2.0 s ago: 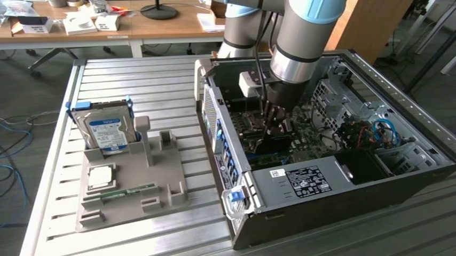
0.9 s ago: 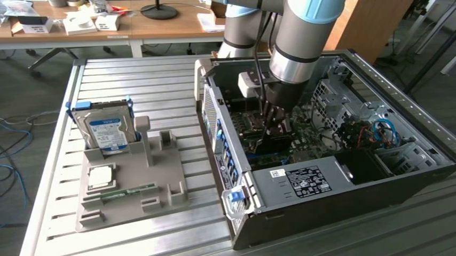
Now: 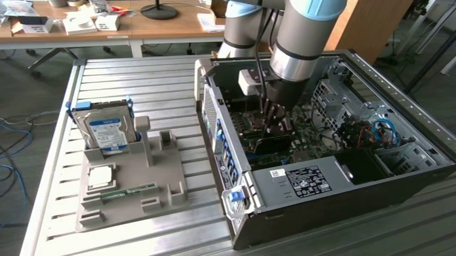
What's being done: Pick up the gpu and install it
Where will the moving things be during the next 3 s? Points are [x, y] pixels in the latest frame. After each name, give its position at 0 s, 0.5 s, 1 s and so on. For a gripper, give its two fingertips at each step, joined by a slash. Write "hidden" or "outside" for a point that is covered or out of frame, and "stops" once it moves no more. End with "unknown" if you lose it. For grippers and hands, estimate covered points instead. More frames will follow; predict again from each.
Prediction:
gripper: [266, 134]/[267, 134] [268, 130]/[268, 130] [269, 125]/[269, 125] [271, 121]/[271, 121] [272, 117]/[272, 118] [273, 114]/[273, 115] [274, 112]/[274, 112]

